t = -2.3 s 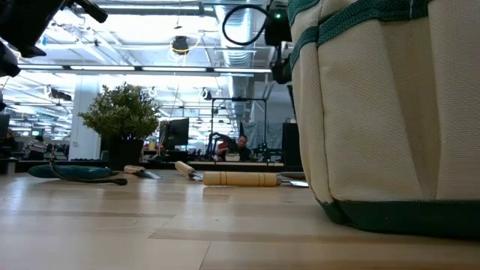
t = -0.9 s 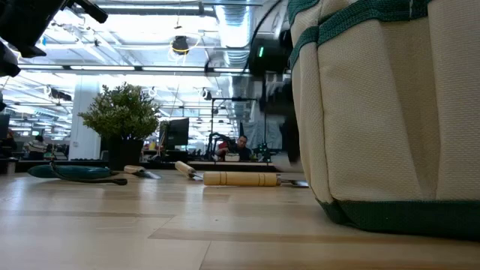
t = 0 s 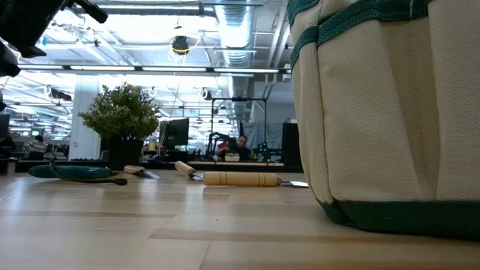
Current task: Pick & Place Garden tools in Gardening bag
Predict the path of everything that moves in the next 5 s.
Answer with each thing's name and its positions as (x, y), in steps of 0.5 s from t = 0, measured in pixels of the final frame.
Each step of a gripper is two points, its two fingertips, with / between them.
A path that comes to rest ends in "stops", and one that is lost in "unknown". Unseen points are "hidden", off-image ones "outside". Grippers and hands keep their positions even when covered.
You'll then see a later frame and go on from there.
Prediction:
beige and green canvas gardening bag: (416, 109) (416, 109) (416, 109) (416, 109) (416, 109) (415, 110) (417, 111) (424, 113) (431, 115) (438, 118) (446, 122)
wide-bladed wooden-handled garden tool: hidden hidden hidden hidden hidden hidden (335, 5) (354, 13) (373, 22) (392, 33) (411, 48)

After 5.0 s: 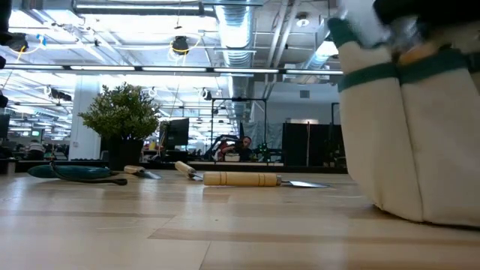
beige and green canvas gardening bag: (446, 122) (439, 113) stops
wide-bladed wooden-handled garden tool: (411, 48) (412, 26) stops
right gripper: (379, 18)/(375, 6) outside outside (256, 14)/(266, 29) (254, 68)/(253, 64) (275, 131)/(269, 121) (298, 166)/(290, 159) (311, 181)/(304, 175) (301, 176)/(303, 174) (278, 154)/(288, 156) (260, 127)/(268, 126)

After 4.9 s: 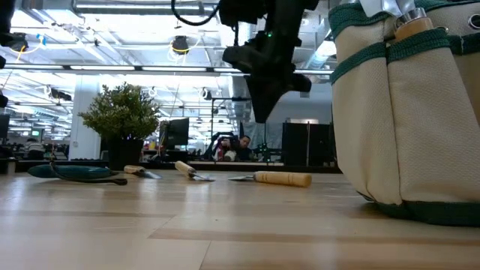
left gripper: outside outside outside outside outside outside outside outside (127, 22)/(126, 19) (121, 43)/(119, 40) (133, 70)/(132, 67)
right gripper: (260, 123)/(265, 121) (260, 141)/(282, 143) (256, 152)/(286, 156) (255, 157)/(282, 161) (259, 166)/(284, 168) (253, 164)/(274, 167) (249, 162)/(271, 166) (247, 162)/(270, 165) (246, 161)/(270, 165) (253, 163)/(277, 167) (260, 167)/(285, 169)

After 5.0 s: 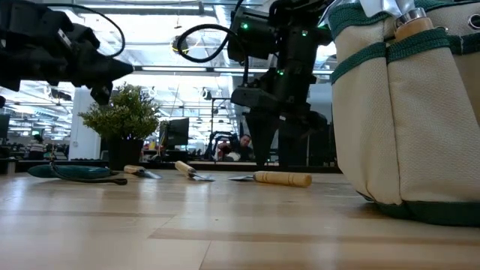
narrow wooden-handled trowel: (271, 179) (271, 179) (271, 179) (271, 179) (275, 178) (275, 178) (272, 89) hidden hidden hidden hidden
left gripper: (133, 70)/(132, 67) (133, 66)/(132, 62) (118, 50)/(117, 46) (103, 34)/(102, 29) (104, 33)/(103, 29) (104, 33)/(103, 29) (104, 33)/(103, 29) (105, 35)/(104, 31) (109, 45)/(107, 41) (113, 60)/(111, 56) (118, 76)/(115, 72)
right gripper: (260, 167)/(285, 169) (257, 166)/(281, 168) (253, 171)/(278, 171) (250, 176)/(275, 174) (259, 182)/(265, 179) (259, 181)/(264, 178) (253, 83)/(258, 83) outside outside outside outside

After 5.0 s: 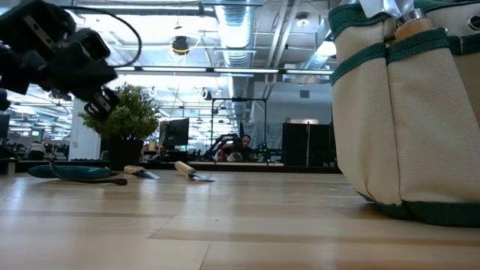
left gripper: (118, 76)/(115, 72) (105, 17)/(103, 13) (102, 5)/(100, 1) stops

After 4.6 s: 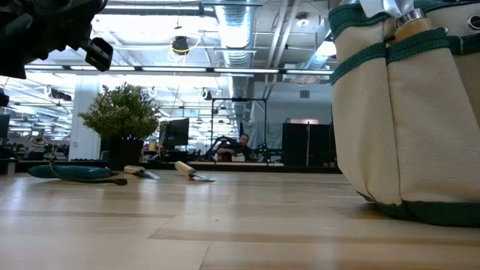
beige and green canvas gardening bag: (439, 113) (439, 113) (439, 113) (439, 113) (439, 113) (438, 113) (432, 117) stops
wide-bladed wooden-handled garden tool: (412, 25) (412, 25) (412, 25) (412, 26) (412, 25) (412, 28) (404, 39) stops
narrow wooden-handled trowel: hidden hidden hidden (474, 5) hidden hidden (468, 5) hidden hidden (457, 8) (457, 9)

